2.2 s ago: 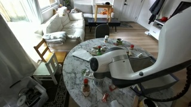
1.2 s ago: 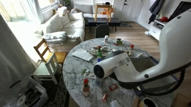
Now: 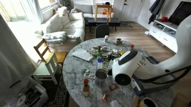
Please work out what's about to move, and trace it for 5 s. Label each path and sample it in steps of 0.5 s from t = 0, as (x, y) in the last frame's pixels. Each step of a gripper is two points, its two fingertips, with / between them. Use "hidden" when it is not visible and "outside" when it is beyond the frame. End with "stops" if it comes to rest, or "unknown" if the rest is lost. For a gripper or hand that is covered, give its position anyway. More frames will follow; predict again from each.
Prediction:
clear plastic container: (113, 66) (113, 66) (113, 66) (113, 66) (114, 67) (114, 67) (114, 67) (114, 67) (114, 67) hidden (118, 74)
gripper: (121, 57)/(111, 55) (118, 56)/(108, 55) (119, 57)/(109, 57) (118, 59)/(108, 60) (119, 58)/(109, 60) (117, 59)/(108, 61) (117, 59)/(108, 61) (118, 60)/(108, 62) (118, 61)/(108, 64) (120, 64)/(110, 66) (123, 65)/(112, 66)

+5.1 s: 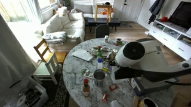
clear plastic container: (118, 74) (115, 75) hidden hidden hidden hidden (114, 64) (116, 65) (117, 66) hidden hidden
gripper: (123, 63)/(112, 65) (120, 65)/(109, 66) (126, 58)/(114, 61) (124, 63)/(112, 64) (119, 66)/(108, 68) (117, 65)/(106, 68) (121, 60)/(110, 60) (122, 64)/(112, 61) (122, 65)/(111, 63) (121, 67)/(111, 65) (123, 69)/(112, 68)

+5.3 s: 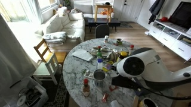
clear plastic container: hidden (117, 70) (117, 71) (116, 73) (114, 74) (113, 73) (112, 73) (116, 73) (120, 76) (122, 76) (123, 76)
gripper: (125, 71)/(114, 69) (124, 72)/(114, 68) (122, 74)/(113, 69) (122, 77)/(112, 70) (119, 78)/(110, 70) (118, 77)/(110, 68) (114, 77)/(107, 67) (122, 78)/(116, 69) (125, 80)/(119, 70) (128, 79)/(121, 71) (135, 78)/(126, 71)

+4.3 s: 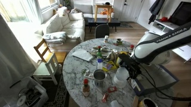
gripper: (127, 79)/(120, 71) (132, 78)/(124, 70) (135, 77)/(126, 70) (134, 69)/(125, 61) (127, 61)/(117, 54) (119, 67)/(107, 63) (119, 67)/(106, 62) (118, 70)/(105, 69) (114, 72)/(103, 73) (108, 75)/(105, 76) (106, 74)/(105, 74)

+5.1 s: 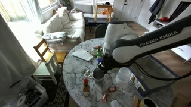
open tin can: (99, 76) (103, 64) (122, 62) (131, 65) (132, 66) (131, 66) (130, 65) (128, 65) stops
gripper: (105, 73)/(105, 73) (110, 62)/(110, 61) (132, 58)/(132, 58) (143, 63)/(142, 63) (144, 64)/(143, 64) (141, 65)/(141, 64) (140, 64)/(139, 64) (141, 65)/(137, 63) (146, 65)/(135, 60) (149, 59)/(135, 55) (156, 47)/(141, 45)

